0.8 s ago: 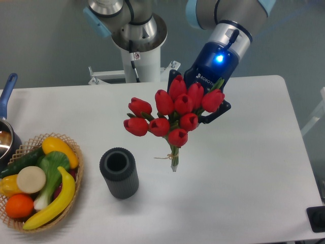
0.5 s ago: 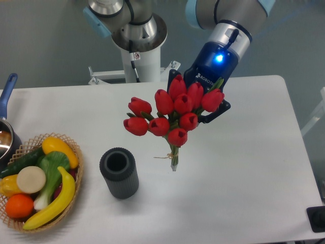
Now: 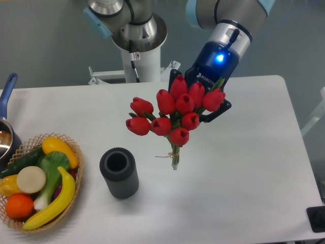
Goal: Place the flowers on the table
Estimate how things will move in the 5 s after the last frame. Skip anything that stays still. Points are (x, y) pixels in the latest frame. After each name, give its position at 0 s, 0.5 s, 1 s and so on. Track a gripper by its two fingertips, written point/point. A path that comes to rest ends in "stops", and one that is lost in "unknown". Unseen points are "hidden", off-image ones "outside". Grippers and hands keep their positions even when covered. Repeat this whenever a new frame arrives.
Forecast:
red tulip bouquet: (176, 117) (182, 119) (188, 120) (191, 127) (198, 136) (203, 144) (201, 153) (200, 160) (202, 166) (203, 171) (203, 172)
gripper: (184, 134)/(168, 124) (188, 135)/(171, 126) (202, 134)/(184, 128) (207, 132)/(191, 128) (217, 135)/(203, 132) (220, 142)/(207, 138) (216, 150)/(204, 145) (211, 158)/(200, 153) (217, 162)/(197, 152) (228, 159)/(203, 146) (241, 146)/(215, 133)

